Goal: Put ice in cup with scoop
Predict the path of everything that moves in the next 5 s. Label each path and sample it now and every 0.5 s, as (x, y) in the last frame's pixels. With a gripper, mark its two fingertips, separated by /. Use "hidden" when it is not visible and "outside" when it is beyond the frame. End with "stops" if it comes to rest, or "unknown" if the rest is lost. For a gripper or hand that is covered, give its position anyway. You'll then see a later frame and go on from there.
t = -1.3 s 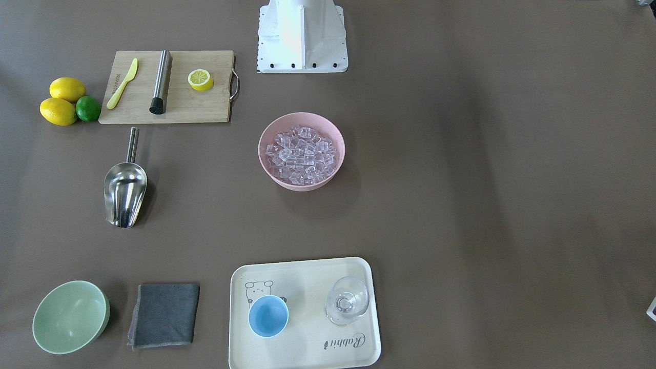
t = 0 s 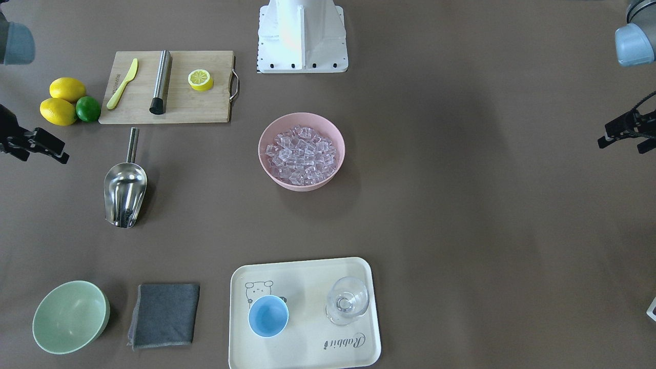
metal ice scoop: (126, 184) (126, 184) (126, 184) (126, 184) (126, 184) (106, 183) (85, 182) (85, 177) (125, 162) (129, 156) (188, 138)
robot's left gripper: (637, 146)/(601, 141) (580, 157)/(544, 144) (502, 169)/(469, 146) (423, 153)/(400, 124) (395, 168)/(374, 138) (374, 179)/(358, 149) (362, 181)/(353, 151) (346, 172)/(340, 142) (340, 169)/(335, 139) stops
robot's right gripper: (56, 160)/(19, 159) (121, 156)/(86, 155) (146, 148)/(111, 148) (152, 146)/(119, 146) (148, 149)/(124, 150) (145, 145)/(137, 145) (111, 143)/(102, 145) (68, 146)/(58, 151) (80, 149)/(74, 157) (89, 134)/(85, 144) (139, 129)/(138, 139)

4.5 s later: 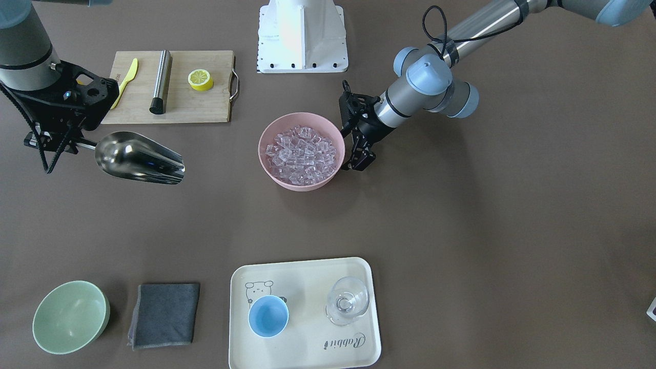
metal ice scoop: (129, 156) (193, 137) (212, 130) (228, 124) (238, 125) (241, 132) (247, 137) (254, 141) (264, 145) (274, 150) (277, 151)
small batch of clear ice cubes: (301, 155) (301, 155) (301, 155) (301, 155) (301, 155) (301, 155) (302, 155) (303, 156) (307, 158) (313, 160) (314, 161)
robot's right gripper: (90, 134)/(87, 143) (143, 128)/(142, 138) (186, 116)/(186, 126) (191, 103)/(190, 113) (192, 108)/(191, 117) (199, 117)/(197, 126) (207, 123)/(205, 131) (216, 126)/(214, 134) (225, 130)/(223, 138) (237, 135)/(234, 143) (240, 138)/(238, 146)

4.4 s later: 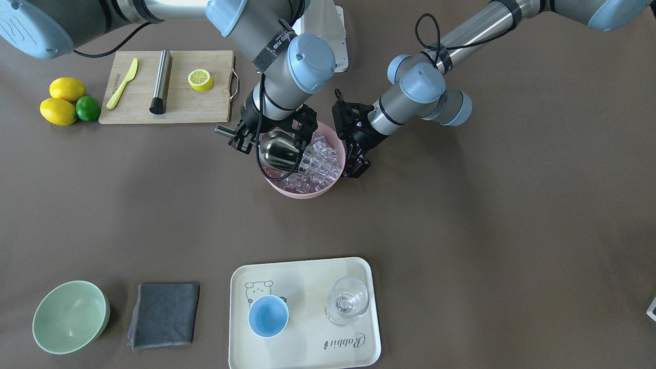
metal ice scoop: (274, 150) (276, 151) (279, 152) (282, 152) (285, 150) (289, 148) (279, 148) (268, 148) (236, 175) (185, 225) (147, 268)
small batch of clear ice cubes: (313, 160) (314, 161) (315, 162) (316, 161) (318, 158) (319, 156) (306, 155) (292, 154) (256, 179) (202, 225) (161, 267)
robot's left gripper: (334, 176)/(327, 147) (334, 177)/(327, 147) (335, 178)/(328, 148) (339, 184)/(330, 154) (337, 187)/(328, 157) (337, 187)/(328, 157) (337, 187)/(328, 157) (343, 190)/(333, 159) (394, 190)/(377, 158) (489, 197)/(459, 167) (616, 185)/(574, 166)
robot's right gripper: (235, 135)/(233, 142) (240, 138)/(237, 146) (244, 141)/(241, 148) (239, 140)/(236, 147) (241, 144)/(238, 151) (248, 140)/(245, 147) (249, 141)/(246, 148) (228, 145)/(224, 152) (195, 158)/(189, 165) (127, 195)/(119, 202) (129, 216)/(120, 223)

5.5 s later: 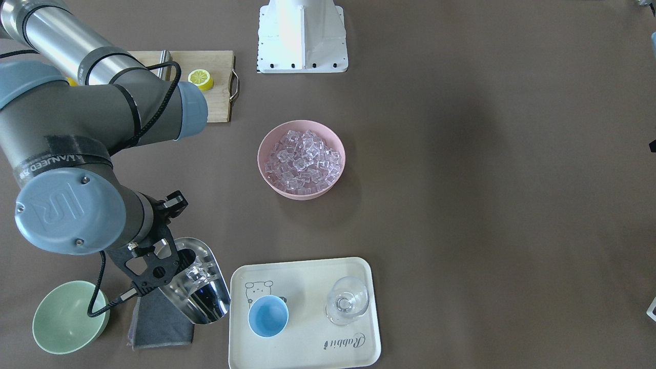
metal ice scoop: (189, 274) (203, 271) (216, 269) (225, 264) (232, 258) (229, 259) (225, 261) (216, 261) (194, 260) (171, 260) (152, 243)
small batch of clear ice cubes: (198, 275) hidden hidden hidden hidden hidden hidden (271, 320) stops
robot's left gripper: outside/(651, 145) outside outside outside outside outside outside outside outside outside outside
robot's right gripper: (162, 219)/(152, 225) (185, 216)/(175, 221) (194, 211)/(184, 216) (199, 207)/(189, 212) (201, 203)/(191, 208) (203, 200)/(193, 206) (194, 203)/(184, 209) (187, 207)/(177, 214) (167, 209)/(156, 215) (121, 173)/(110, 177) (84, 140)/(73, 142)

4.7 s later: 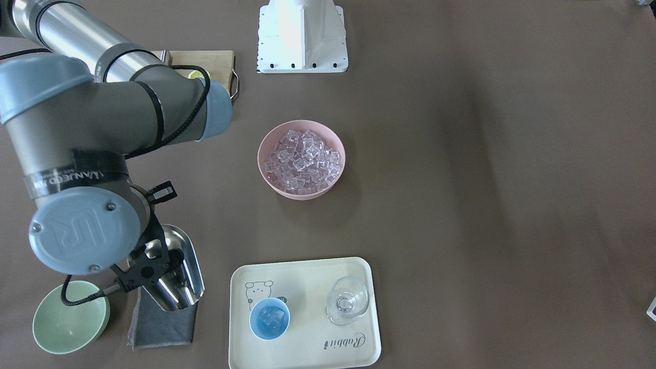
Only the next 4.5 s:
metal ice scoop: (164, 259) (146, 234) (127, 209) (116, 192) (118, 189) stops
robot's right gripper: (105, 155)/(93, 157) (84, 142)/(73, 143) (120, 151)/(111, 152) (133, 152)/(125, 153) (136, 149)/(127, 149) (140, 148)/(125, 148) (138, 154)/(100, 153) (40, 174)/outside outside outside

